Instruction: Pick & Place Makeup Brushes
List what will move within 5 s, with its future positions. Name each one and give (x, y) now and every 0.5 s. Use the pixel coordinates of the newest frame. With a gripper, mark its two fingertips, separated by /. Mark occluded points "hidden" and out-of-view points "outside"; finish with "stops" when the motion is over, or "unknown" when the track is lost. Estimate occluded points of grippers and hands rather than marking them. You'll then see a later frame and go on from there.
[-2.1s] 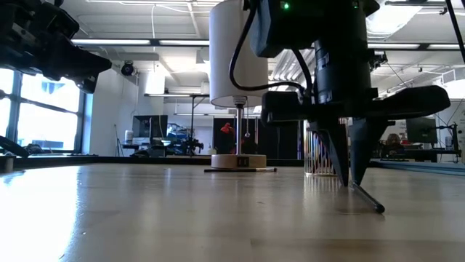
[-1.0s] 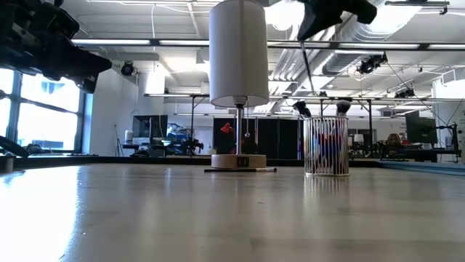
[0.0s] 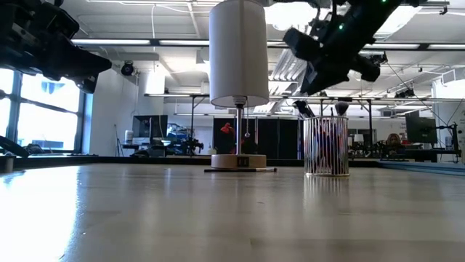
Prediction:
black makeup brush with silver ferrule: (240, 170) (240, 170) (240, 170) (240, 170) (240, 170) (244, 170) (263, 176) (285, 183) (357, 197) (368, 195) (368, 195)
robot's right gripper: (303, 92)/(308, 94) (281, 37)/(287, 45) (234, 65)/(237, 69) (229, 143)/(227, 142) (222, 164)/(222, 163) (233, 185)/(233, 184) (245, 197)/(244, 196) (287, 197)/(285, 196) (374, 206)/(365, 204) (462, 215)/(412, 205) (354, 61)/(342, 65)

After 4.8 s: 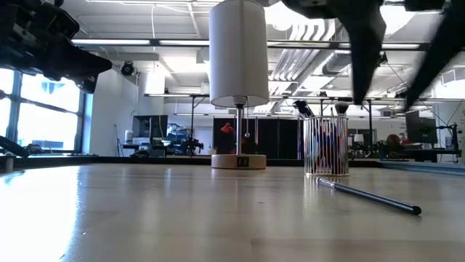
black makeup brush with silver ferrule: (368, 195) (368, 195) (368, 195) (368, 195) (354, 184) (296, 123) (295, 56) (308, 95) (318, 130) (318, 135) (318, 135)
robot's right gripper: (406, 113)/(366, 106) (300, 92)/(309, 96) (287, 161)/(299, 165) (312, 172)/(325, 173) (320, 190)/(329, 190) (285, 111)/(285, 111) (301, 25)/(301, 25) (306, 66)/(306, 66) (301, 69)/(304, 70) (313, 27)/(313, 28) (357, 53)/(357, 54)

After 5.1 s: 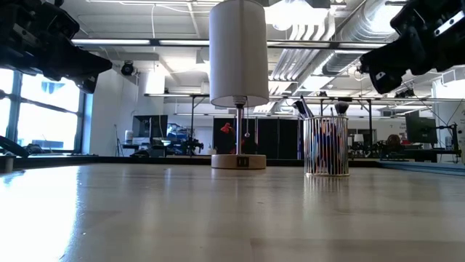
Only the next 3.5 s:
robot's right gripper: (362, 56)/(362, 56) (375, 53)/(375, 53) (364, 69)/(364, 69) stops

